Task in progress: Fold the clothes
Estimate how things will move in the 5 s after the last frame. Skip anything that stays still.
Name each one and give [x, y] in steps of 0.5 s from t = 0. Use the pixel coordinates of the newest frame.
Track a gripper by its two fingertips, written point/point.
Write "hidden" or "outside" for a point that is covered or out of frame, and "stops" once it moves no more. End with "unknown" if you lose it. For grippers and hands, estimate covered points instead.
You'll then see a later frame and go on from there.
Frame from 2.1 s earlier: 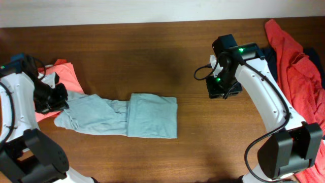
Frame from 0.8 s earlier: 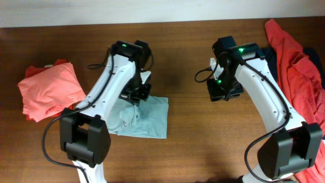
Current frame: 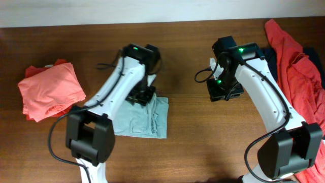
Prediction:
light blue-grey shirt: [136, 116] [136, 116] [136, 116] [136, 116] [136, 116] [136, 116] [146, 119] [154, 122] [157, 121] [160, 119] [170, 116]
robot's left gripper: [132, 104]/[140, 106] [104, 92]/[115, 92] [98, 92]/[109, 92] [95, 92]/[106, 91] [95, 92]/[107, 91] [95, 92]/[107, 91] [95, 92]/[107, 91] [95, 93]/[107, 92] [100, 94]/[110, 93] [117, 88]/[127, 89] [127, 96]/[134, 98]
robot's right gripper: [212, 100]/[222, 98] [180, 101]/[193, 97] [154, 110]/[166, 106] [148, 114]/[159, 111] [146, 115]/[155, 113] [150, 119]/[150, 119] [167, 119]/[167, 119] [176, 133]/[178, 132] [176, 127]/[180, 125] [182, 120]/[187, 118] [195, 107]/[200, 106]

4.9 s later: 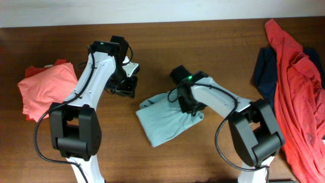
robot's left gripper: [126, 95]/[133, 96] [144, 100]/[150, 102] [153, 107]/[159, 110] [150, 113]/[156, 116] [145, 123]/[150, 124] [143, 118]/[149, 119] [145, 97]/[155, 100] [152, 106]/[155, 107] [142, 106]/[145, 107] [146, 90]/[162, 97] [147, 98]/[161, 105]
robot's right gripper: [192, 109]/[197, 108] [196, 104]/[201, 103] [196, 105]/[201, 103] [197, 105]/[202, 103] [195, 102]/[200, 100] [194, 97]/[199, 94] [194, 81]/[202, 78] [195, 82]/[202, 79] [195, 83]/[203, 80] stops

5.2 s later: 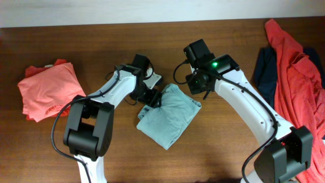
light blue-grey shirt: [169, 116] [169, 117] [137, 104] [109, 94] [85, 91] [60, 89] [48, 88] [48, 88] [47, 89] [43, 91] [44, 91]
robot's left gripper: [147, 100]/[160, 105] [158, 107]/[165, 110] [149, 105]/[150, 105] [89, 75]/[90, 75] [52, 72]/[54, 72] [36, 84]/[38, 84] [15, 105]/[39, 91] [12, 93]/[36, 78] [31, 85]/[31, 85] [39, 102]/[39, 102] [26, 98]/[35, 92]
robot's right gripper: [196, 85]/[204, 82] [196, 85]/[204, 82] [204, 85]/[210, 83] [227, 84]/[234, 83] [228, 86]/[236, 85] [228, 86]/[236, 85] [228, 86]/[236, 85] [228, 85]/[236, 84] [228, 86]/[236, 84] [229, 87]/[236, 86] [224, 87]/[241, 85]

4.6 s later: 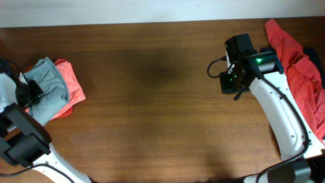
robot's left gripper: [39, 102]/[39, 102] [19, 93]/[30, 85] [54, 61]/[83, 56] [63, 71]/[91, 68] [65, 100]/[96, 98] [76, 137]/[105, 134] stops
robot's right gripper: [229, 87]/[236, 86] [220, 86]/[243, 83] [204, 57]/[229, 54] [210, 71]/[236, 69] [230, 107]/[259, 103] [229, 121]/[258, 118] [230, 122]/[258, 119] [233, 127]/[262, 126] [229, 118]/[257, 115] [225, 112]/[252, 107] [225, 113]/[251, 108]

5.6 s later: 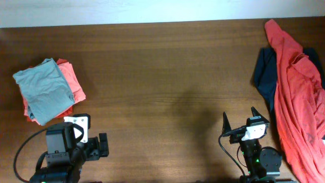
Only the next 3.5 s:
robot's left gripper: [76, 139]/[105, 136] [79, 135]/[106, 133] [80, 113]/[108, 113] [82, 116]/[110, 116] stops

